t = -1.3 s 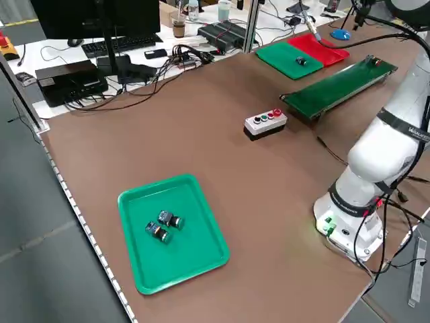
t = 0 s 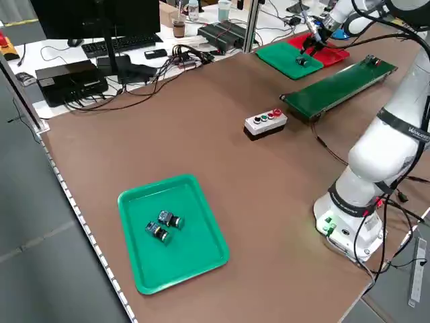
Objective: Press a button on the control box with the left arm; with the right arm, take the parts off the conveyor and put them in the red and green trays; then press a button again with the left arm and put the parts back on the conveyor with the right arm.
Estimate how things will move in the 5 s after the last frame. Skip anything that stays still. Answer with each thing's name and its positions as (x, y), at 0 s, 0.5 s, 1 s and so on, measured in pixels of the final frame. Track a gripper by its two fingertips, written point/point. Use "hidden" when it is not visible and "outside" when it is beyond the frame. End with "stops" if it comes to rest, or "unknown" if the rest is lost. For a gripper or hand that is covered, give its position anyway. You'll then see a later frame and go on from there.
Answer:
green push-button switch: (302, 61) (302, 61) (302, 61) (302, 61) (302, 61) (302, 61) (303, 60) (305, 58) (316, 67) (327, 76) (332, 81)
black robot gripper: (301, 52)/(311, 56) (299, 55)/(309, 59) (297, 58)/(306, 62) (296, 61)/(304, 65) (296, 61)/(303, 65) (296, 61)/(302, 65) (298, 59)/(304, 63) (301, 57)/(307, 61) (311, 67)/(318, 70) (322, 77)/(329, 79) (326, 81)/(334, 83)

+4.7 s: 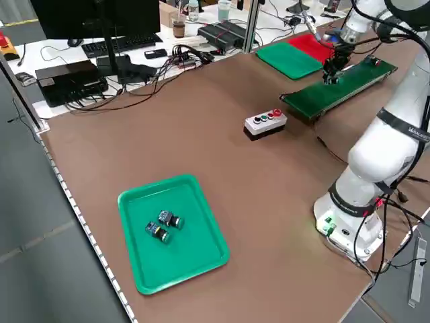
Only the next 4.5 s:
black robot gripper: (326, 81)/(334, 82) (325, 81)/(333, 83) (325, 82)/(332, 84) (324, 76)/(332, 78) (319, 44)/(330, 48) outside outside outside outside outside

